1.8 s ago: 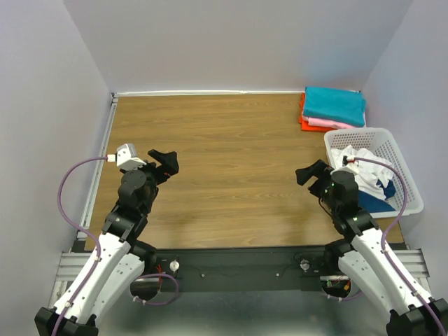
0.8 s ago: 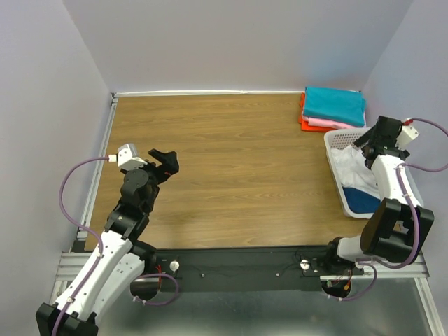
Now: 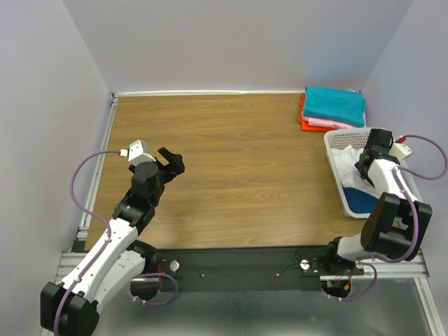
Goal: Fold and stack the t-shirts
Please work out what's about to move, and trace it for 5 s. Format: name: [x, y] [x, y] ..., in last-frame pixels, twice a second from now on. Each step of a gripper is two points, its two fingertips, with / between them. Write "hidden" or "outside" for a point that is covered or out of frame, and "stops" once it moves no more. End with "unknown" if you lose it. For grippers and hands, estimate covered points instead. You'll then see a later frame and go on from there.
white t-shirt: [362, 170] [361, 168] [363, 153] [355, 128] [333, 112] [299, 105] [227, 115] [204, 144] [219, 164] [223, 165] [223, 165]
robot's left gripper: [160, 165]/[179, 155] [160, 165]/[179, 155] [159, 166]/[178, 156] [157, 167]/[177, 157] [157, 166]/[177, 155] [159, 165]/[178, 154] [157, 169]/[176, 157] [156, 175]/[173, 162] [164, 180]/[182, 167] [178, 172]/[191, 165] [186, 163]/[187, 162]
robot's right gripper: [366, 172]/[375, 182] [370, 174]/[370, 174] [391, 117]/[391, 117] [382, 62]/[382, 62] [368, 34]/[368, 34] [300, 16]/[300, 16] [206, 46]/[206, 46] [234, 96]/[234, 96] [260, 158]/[281, 159] [270, 161]/[292, 165] [270, 161]/[292, 165]

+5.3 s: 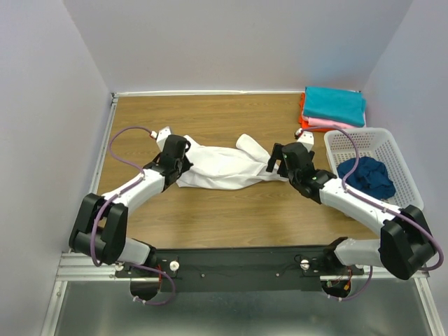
white t-shirt: [223, 165] [222, 166] [221, 168] [220, 156] [221, 131] [221, 125] [225, 119] [224, 121] [223, 136] [221, 151] [222, 152]
robot's left gripper: [186, 162]/[186, 162] [178, 161]/[178, 161] [175, 161]/[175, 161] [173, 155]/[173, 155] [137, 102]/[137, 102] [75, 86]/[75, 86] [140, 35]/[140, 35] [110, 68]/[110, 68] [158, 194]/[167, 184] [160, 170]/[174, 155] [183, 137]/[200, 126]
robot's right gripper: [270, 161]/[292, 166] [274, 165]/[293, 174] [268, 178]/[281, 185] [271, 175]/[271, 175] [287, 100]/[287, 100] [332, 62]/[332, 62] [280, 39]/[280, 39] [281, 49]/[281, 49] [275, 162]/[293, 163] [272, 157]/[292, 160] [258, 176]/[278, 179]

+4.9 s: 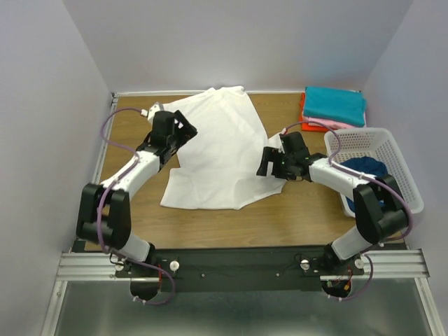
white t-shirt: [221, 153] [223, 152] [232, 153] [240, 158] stops
robot's left gripper: [178, 141]/[194, 129] [187, 145]/[204, 135] [203, 162]/[221, 154] [220, 187]/[240, 182] [162, 191]/[177, 178] [157, 191]/[165, 184] [159, 192]/[165, 187] [163, 195]/[167, 191] [163, 195]/[166, 192] [166, 184]/[166, 184] [168, 177]/[168, 177]
robot's right gripper: [258, 173]/[278, 176] [261, 164]/[280, 169] [268, 139]/[287, 142] [261, 113]/[279, 112] [274, 123]/[294, 127] [277, 148]/[296, 153] [277, 146]/[297, 152] [277, 147]/[297, 153] [277, 148]/[297, 154] [276, 163]/[296, 168] [280, 194]/[302, 199]

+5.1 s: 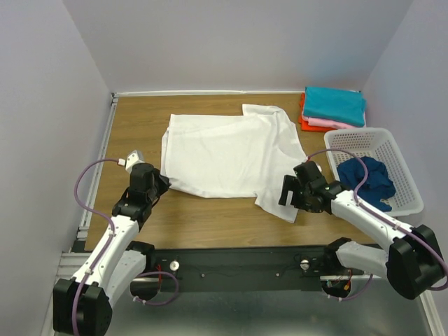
white t-shirt: [240, 158] [240, 158] [240, 158] [239, 156] [232, 145] [221, 121] [233, 130] [240, 173] [235, 188] [233, 189] [231, 192]
robot's left gripper: [167, 178]/[167, 178] [167, 176]/[167, 176] [166, 175]/[166, 175] [165, 176]/[165, 176] [158, 159]/[158, 159] [123, 98]/[123, 98] [58, 109]/[58, 109] [106, 95]/[106, 95] [166, 129]/[166, 129] [167, 126]/[167, 126] [165, 136]/[165, 136]
robot's right gripper: [280, 202]/[302, 207] [278, 211]/[296, 216] [283, 215]/[297, 219] [292, 218]/[292, 218] [302, 156]/[302, 156] [338, 73]/[338, 73] [433, 50]/[433, 50] [368, 53]/[368, 53] [294, 106]/[294, 106] [282, 115]/[282, 115] [289, 129]/[289, 129]

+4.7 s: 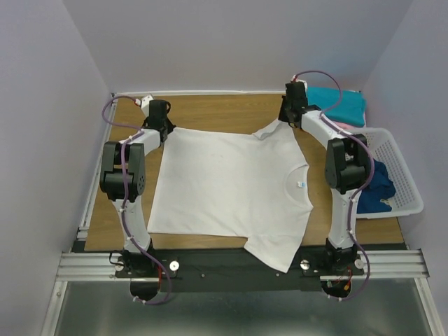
white t-shirt: [232, 189] [231, 193] [231, 198] [231, 199] [231, 200] [231, 200] [231, 198] [233, 184] [234, 170] [233, 160] [233, 160]
robot's left gripper: [166, 127]/[166, 127] [164, 139]/[164, 139] [161, 144]/[161, 144] [159, 147]/[159, 147] [147, 171]/[162, 156] [149, 162]/[166, 147] [166, 161]/[182, 149] [166, 152]/[181, 141] [162, 142]/[178, 130] [162, 134]/[178, 122] [152, 149]/[168, 135]
robot's right gripper: [283, 117]/[283, 117] [293, 138]/[293, 138] [296, 154]/[296, 154] [295, 174]/[295, 174] [291, 194]/[299, 199] [263, 183]/[284, 186] [272, 171]/[294, 176] [271, 154]/[291, 159] [266, 133]/[285, 138] [266, 125]/[285, 129] [280, 131]/[300, 136]

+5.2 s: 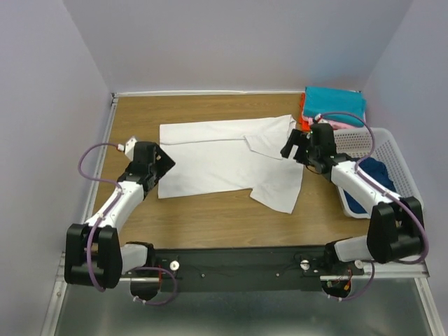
white t-shirt: [233, 160] [233, 160] [233, 160] [233, 160] [233, 159] [233, 159] [232, 155] [231, 148] [231, 144] stops
robot's left gripper: [154, 176]/[170, 161] [155, 200]/[165, 188] [160, 197]/[161, 196] [160, 195]/[160, 195] [159, 191]/[159, 191] [159, 190]/[159, 190] [159, 181]/[159, 181] [160, 162]/[160, 162] [158, 152]/[158, 152] [150, 132]/[166, 118] [172, 135]/[188, 124]
robot's right gripper: [282, 150]/[302, 157] [286, 162]/[305, 171] [288, 165]/[307, 174] [270, 188]/[291, 190] [270, 213]/[291, 214] [279, 209]/[290, 210] [283, 186]/[283, 186] [287, 149]/[287, 149] [281, 129]/[281, 129] [269, 131]/[289, 134] [265, 144]/[285, 148]

